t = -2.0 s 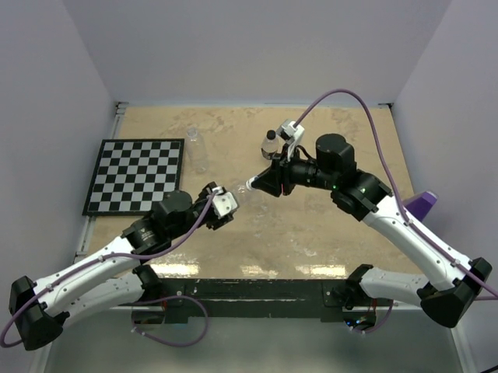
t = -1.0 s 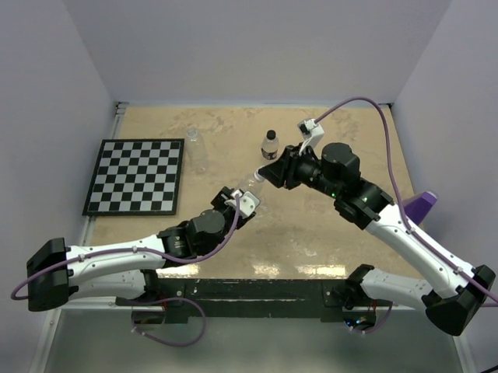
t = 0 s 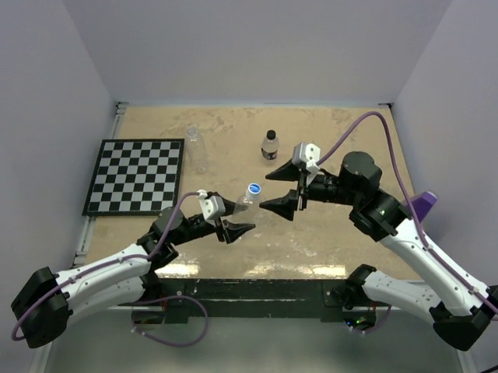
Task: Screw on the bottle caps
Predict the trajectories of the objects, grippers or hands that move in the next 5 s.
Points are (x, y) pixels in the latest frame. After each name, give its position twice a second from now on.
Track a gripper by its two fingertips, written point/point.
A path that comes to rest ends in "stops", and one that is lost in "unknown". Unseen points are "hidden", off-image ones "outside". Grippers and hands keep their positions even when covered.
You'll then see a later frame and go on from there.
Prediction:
clear plastic bottle: (243, 210) (247, 219) (249, 221) (249, 213) (247, 191) (250, 182) (244, 172) (239, 189) (236, 198) (235, 199) (233, 195)
blue and white bottle cap: (254, 190) (258, 201) (260, 204) (260, 195) (260, 171) (264, 160) (257, 150) (258, 176) (259, 191) (258, 192) (255, 185)
robot's left gripper: (248, 207)/(254, 223) (255, 217)/(258, 235) (257, 218)/(259, 236) (256, 215)/(259, 233) (245, 187)/(257, 201) (240, 180)/(255, 191) (231, 167)/(244, 180) (242, 190)/(242, 208) (242, 200)/(240, 217) stops
robot's right gripper: (260, 203)/(266, 176) (260, 211)/(259, 188) (259, 213)/(257, 195) (257, 206)/(256, 196) (255, 173)/(259, 166) (258, 163)/(264, 159) (263, 168)/(281, 148) (274, 196)/(281, 163) (267, 203)/(266, 179) (262, 203)/(259, 181) (258, 197)/(257, 187)

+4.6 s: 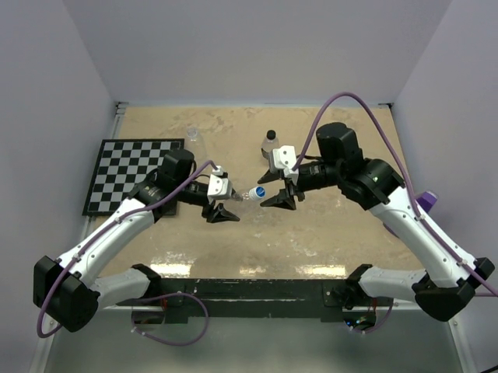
clear plastic bottle: (235, 199) (232, 194) (229, 188) (233, 191) (241, 198) (243, 201) (242, 201) (241, 202) (232, 195) (232, 187) (240, 194)
blue and white bottle cap: (258, 192) (254, 183) (250, 174) (254, 177) (263, 186) (266, 191) (265, 192) (265, 194) (253, 182) (252, 171) (261, 181)
robot's left gripper: (242, 201)/(240, 218) (241, 198)/(240, 216) (228, 183)/(235, 199) (223, 180)/(233, 195) (238, 186)/(243, 203) (248, 206)/(248, 223) (248, 206)/(248, 224) (246, 205)/(246, 223) (227, 189)/(234, 205) (224, 182)/(234, 198) (237, 188)/(243, 205)
robot's right gripper: (261, 203)/(259, 182) (258, 196)/(257, 185) (250, 177)/(254, 171) (245, 173)/(251, 168) (266, 182)/(279, 159) (269, 204)/(273, 179) (269, 206)/(270, 189) (266, 201)/(267, 192) (252, 184)/(256, 178) (251, 176)/(258, 172) (272, 189)/(285, 161)

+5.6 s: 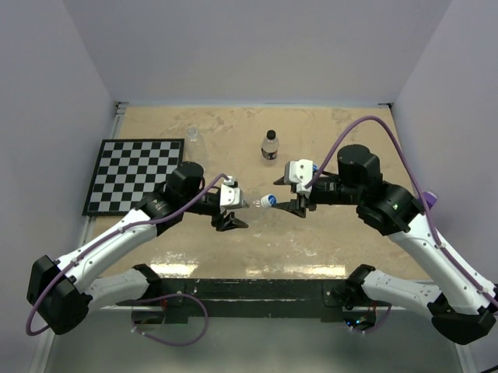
clear plastic bottle: (245, 207) (245, 208) (241, 205) (235, 197) (239, 202) (244, 207) (246, 208) (243, 201) (241, 194) (242, 183) (249, 197)
blue and white bottle cap: (269, 201) (269, 202) (265, 197) (259, 185) (263, 191) (268, 199) (269, 200) (264, 188) (259, 176) (254, 162) (263, 180)
robot's left gripper: (248, 207)/(248, 225) (249, 208)/(248, 226) (245, 204)/(246, 222) (236, 191)/(243, 208) (240, 189)/(248, 206) (252, 202)/(253, 220) (254, 210)/(252, 229) (251, 204)/(252, 222) (237, 187)/(248, 202) (238, 179)/(251, 193) (258, 201)/(262, 218)
robot's right gripper: (272, 204)/(274, 183) (269, 207)/(269, 191) (265, 201)/(265, 191) (258, 185)/(262, 178) (257, 186)/(267, 171) (276, 204)/(280, 177) (268, 210)/(268, 193) (265, 203)/(266, 192) (256, 179)/(261, 172) (262, 183)/(273, 169) (267, 198)/(274, 174)

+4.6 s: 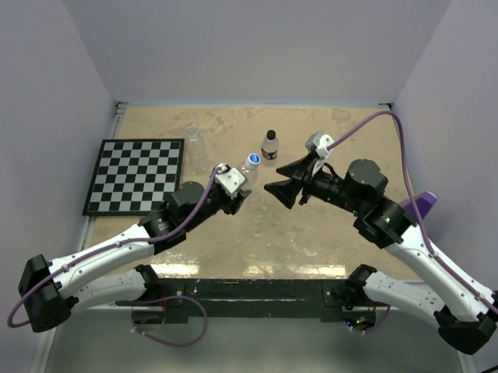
clear plastic bottle: (242, 181) (250, 200) (253, 209) (252, 207) (256, 190) (259, 183) (253, 182) (254, 200) (254, 203) (256, 191) (256, 190)
blue and white bottle cap: (254, 160) (265, 183) (268, 194) (267, 192) (270, 169) (274, 159) (264, 161) (267, 183) (268, 186) (268, 171) (267, 170)
robot's left gripper: (239, 177)/(251, 191) (259, 202)/(261, 219) (262, 210)/(262, 228) (263, 209)/(262, 227) (256, 185)/(267, 200) (254, 179)/(268, 191) (252, 182)/(260, 198) (261, 202)/(261, 220) (263, 204)/(262, 222) (261, 192)/(268, 208) (256, 182)/(269, 195)
robot's right gripper: (265, 185)/(276, 170) (268, 199)/(274, 175) (268, 202)/(269, 182) (265, 199)/(264, 189) (267, 169)/(271, 162) (272, 160)/(278, 155) (269, 183)/(275, 162) (267, 193)/(268, 171) (266, 191)/(265, 180) (265, 175)/(267, 169) (270, 161)/(275, 157)

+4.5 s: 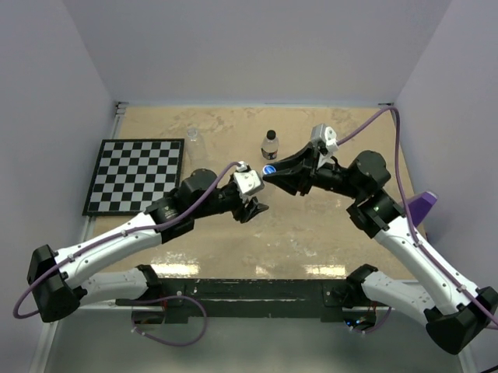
clear plastic bottle: (256, 190) (256, 190) (256, 189) (257, 193) (261, 205) (261, 194) (261, 184) (260, 192) (260, 199) (260, 198) (261, 193)
blue and white bottle cap: (268, 170) (267, 170) (265, 169) (267, 174) (275, 188) (274, 174) (272, 161) (273, 170) (274, 180) (274, 179) (274, 172)
robot's left gripper: (261, 190)/(268, 206) (256, 183)/(269, 195) (247, 175)/(260, 188) (263, 197)/(267, 214) (270, 204)/(271, 223) (269, 196)/(274, 214) (257, 180)/(271, 191) (247, 175)/(259, 188) (263, 197)/(267, 214) (269, 201)/(270, 220) (267, 195)/(272, 213)
robot's right gripper: (264, 174)/(267, 167) (271, 161)/(276, 157) (273, 167)/(287, 152) (273, 191)/(276, 166) (270, 195)/(270, 176) (269, 183)/(270, 174) (269, 161)/(275, 156) (275, 163)/(289, 152) (271, 187)/(275, 162) (268, 188)/(268, 173) (267, 178)/(269, 169)

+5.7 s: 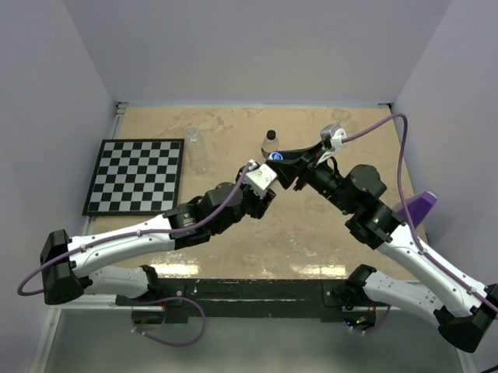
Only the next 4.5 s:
clear plastic bottle: (262, 183) (255, 188) (259, 200) (260, 196) (262, 187) (257, 179) (249, 179) (254, 196) (256, 196) (257, 189)
blue and white bottle cap: (275, 158) (265, 168) (271, 181) (272, 176) (273, 163) (267, 154) (256, 157) (268, 177) (268, 176) (269, 166)
robot's left gripper: (259, 180)/(273, 192) (260, 189)/(266, 206) (268, 202)/(269, 221) (268, 200)/(270, 219) (261, 183)/(274, 197) (256, 180)/(270, 192) (251, 180)/(259, 195) (262, 196)/(265, 214) (263, 199)/(265, 217) (259, 188)/(270, 203)
robot's right gripper: (268, 159)/(278, 152) (269, 172)/(279, 151) (263, 185)/(264, 168) (262, 182)/(263, 173) (262, 160)/(268, 153) (271, 157)/(279, 151) (268, 173)/(281, 151) (260, 184)/(267, 160) (257, 181)/(258, 175) (258, 166)/(263, 159)

